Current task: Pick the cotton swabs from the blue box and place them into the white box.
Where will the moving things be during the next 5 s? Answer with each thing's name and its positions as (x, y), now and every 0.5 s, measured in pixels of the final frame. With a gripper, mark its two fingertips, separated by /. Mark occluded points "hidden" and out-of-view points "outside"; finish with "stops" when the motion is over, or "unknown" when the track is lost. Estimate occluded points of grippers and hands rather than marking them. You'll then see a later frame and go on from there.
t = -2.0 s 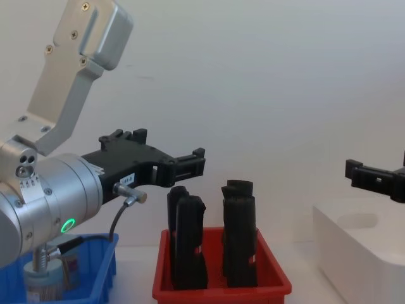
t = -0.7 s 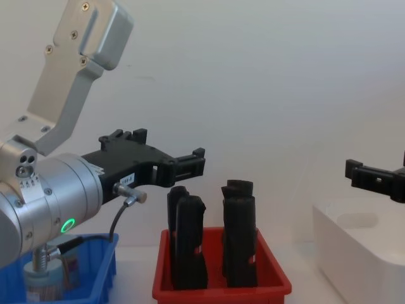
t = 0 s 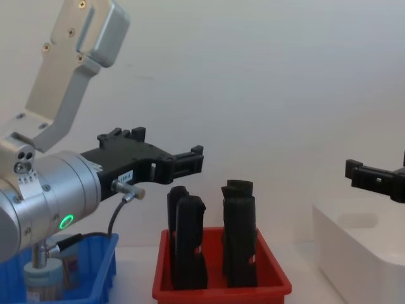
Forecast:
cotton swab jar with blue lid: (44, 287) (44, 287) (44, 287) (44, 287) (44, 287) (45, 287) (45, 287) (46, 287) (46, 282) (54, 259) (78, 213)
left gripper: (139, 132)/(198, 151) (116, 134)/(172, 147) (82, 162)/(137, 170) (51, 194)/(104, 200) (32, 219)/(85, 224) (23, 238)/(73, 243) (30, 249)/(70, 254) (37, 260)/(68, 264) (35, 254)/(64, 257) (43, 230)/(70, 233) (69, 182)/(95, 185)

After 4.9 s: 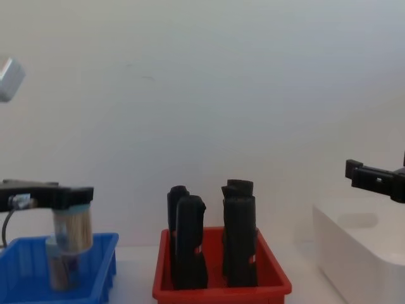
cotton swab jar with blue lid: (72, 222) (103, 176) (132, 151) (156, 140) (161, 138) (165, 135) (168, 134) stops
left gripper: (62, 191)/(89, 194) (96, 144)/(120, 148) (124, 115)/(149, 120) (147, 101)/(172, 106) (152, 98)/(177, 103) (157, 95)/(182, 100) (160, 94)/(185, 98) stops
right gripper: (351, 168)/(404, 158) (351, 168)/(404, 158) (351, 168)/(404, 158) (345, 167)/(399, 156) (315, 157)/(368, 144) (286, 148)/(337, 132) (258, 141)/(307, 125) (233, 140)/(279, 124) (208, 139)/(251, 123) (189, 140)/(228, 125) (179, 142)/(212, 129)

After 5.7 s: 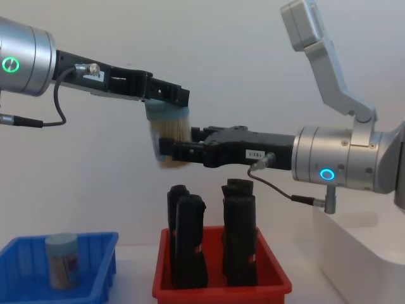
cotton swab jar with blue lid: (170, 133) (173, 131) (175, 129) (203, 121) (256, 109) (322, 110) (366, 118) hidden hidden hidden hidden
left gripper: (160, 94)/(185, 98) (152, 92)/(189, 98) (143, 90)/(191, 98) stops
right gripper: (165, 146)/(190, 134) (168, 145)/(193, 134) (171, 144)/(196, 132) (196, 136)/(223, 126) (247, 125)/(276, 115) (310, 125)/(342, 116) (352, 134)/(386, 124) outside outside outside outside

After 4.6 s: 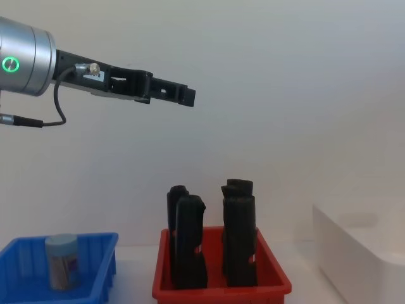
left gripper: (143, 90)/(191, 98) (143, 90)/(191, 98) (143, 102)/(191, 112) (144, 114)/(192, 126) (143, 125)/(196, 142) (142, 132)/(199, 151) stops
right gripper: outside outside outside (379, 187)/(404, 178) (354, 170)/(404, 161) (351, 168)/(404, 158) (351, 168)/(404, 158) (351, 168)/(404, 158) (349, 168)/(404, 158) (327, 180)/(380, 168) (298, 199)/(345, 184)

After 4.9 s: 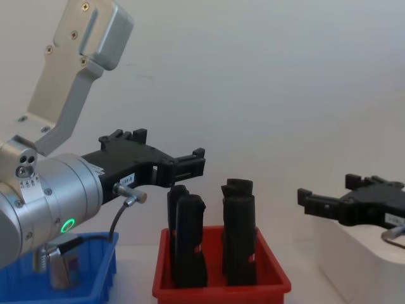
black garbage bag roll: (240, 241) (240, 241) (240, 241) (240, 241) (240, 241) (237, 237) (240, 216) (258, 176) (291, 144) (339, 141) (375, 166)
right gripper: (303, 197)/(351, 182) (277, 209)/(322, 191) (251, 221)/(293, 200) (234, 225)/(272, 204) (222, 223)/(256, 206) (219, 214)/(247, 202) (225, 188)/(250, 179) (245, 146)/(272, 139) (276, 111)/(306, 106) (323, 107)/(355, 102) (357, 124)/(390, 117)

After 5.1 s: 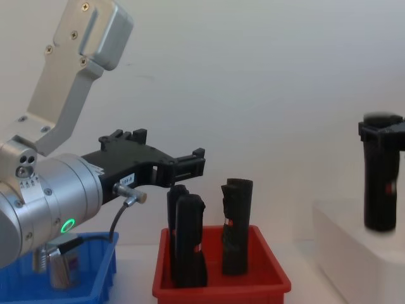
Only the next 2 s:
black garbage bag roll: (381, 172) (394, 248) (397, 255) stops
right gripper: (363, 129)/(396, 121) (354, 144)/(402, 134) (351, 144)/(398, 133) stops

